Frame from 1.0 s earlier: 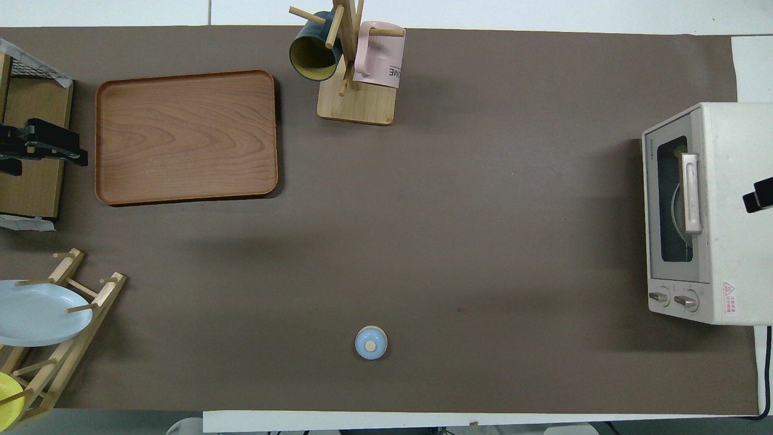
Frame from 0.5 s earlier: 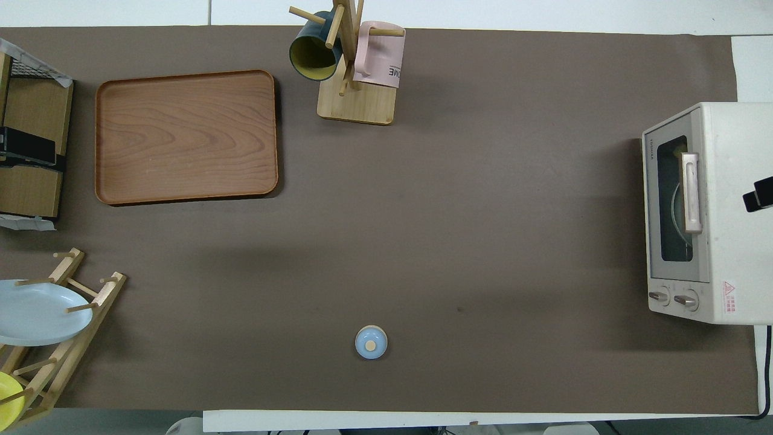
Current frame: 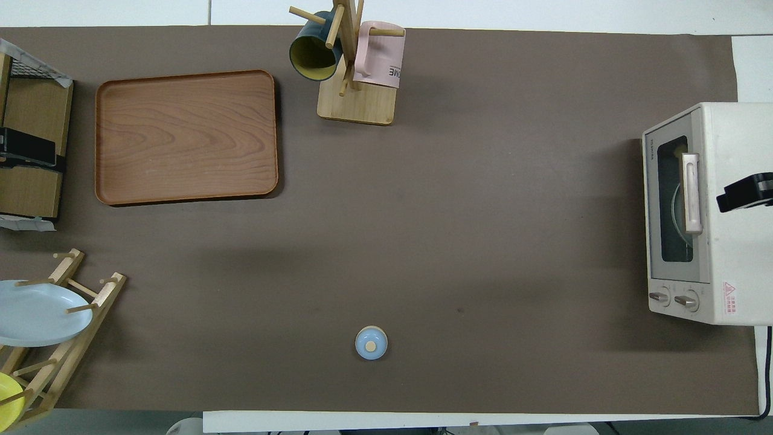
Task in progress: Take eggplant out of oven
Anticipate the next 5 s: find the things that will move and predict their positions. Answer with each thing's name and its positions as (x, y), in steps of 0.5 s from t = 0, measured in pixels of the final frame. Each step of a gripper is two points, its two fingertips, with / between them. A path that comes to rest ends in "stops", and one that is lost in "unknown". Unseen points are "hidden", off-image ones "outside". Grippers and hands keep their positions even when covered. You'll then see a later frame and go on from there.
oven door with glass window: (675, 199) (675, 199) (674, 199) (668, 199) (639, 201) (614, 204) stops
light green plate: (686, 215) (686, 215) (686, 215) hidden hidden (686, 215) (686, 215) hidden hidden hidden (478, 239)
robot's right gripper: (763, 198)/(721, 204) (685, 192)/(684, 192) (690, 186)/(689, 186) (675, 186)/(674, 186) (604, 186)/(603, 186) (564, 191)/(563, 191) (570, 188)/(543, 191) (639, 211)/(606, 218) (634, 216)/(609, 222) (614, 219)/(613, 220) (478, 240)/(477, 240)

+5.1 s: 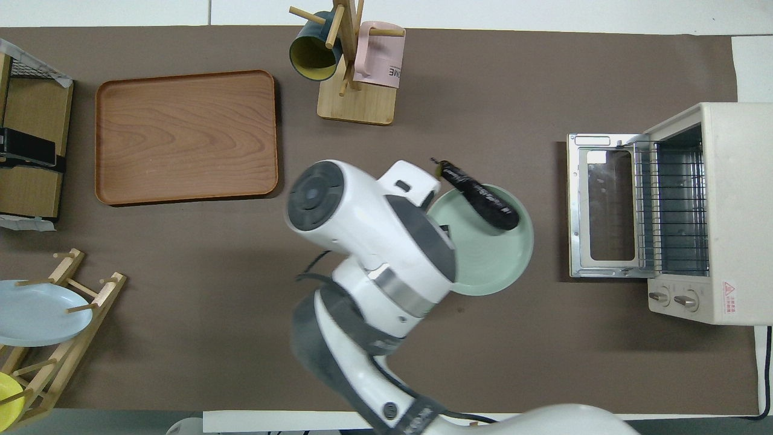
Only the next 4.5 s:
oven door with glass window: (609, 205) (609, 205) (609, 205) (609, 205) (609, 205) (612, 204) (633, 202) (674, 199) stops
light green plate: (478, 239) (371, 260) (367, 251) stops
dark purple eggplant: (479, 197) (374, 226) (373, 215) (374, 215) (377, 214) (383, 216) (378, 215) (311, 188) (184, 137) (196, 140)
robot's left gripper: (57, 164)/outside (63, 170)/outside (129, 189)/(70, 205) (310, 205)/(267, 225) (394, 194)/(358, 218) (392, 198)/(371, 212) (387, 202)/(374, 210) (305, 159)/(290, 168) (183, 105)/(165, 111) (136, 123)/(79, 138)
robot's right gripper: (430, 249)/(429, 249) (327, 260)/(326, 260) (340, 214)/(312, 213) (504, 174)/(499, 174) (548, 205)/(547, 206) (561, 204)/(560, 205) (615, 188)/(612, 189) (691, 195)/(678, 202) outside/(735, 238) outside/(733, 219)

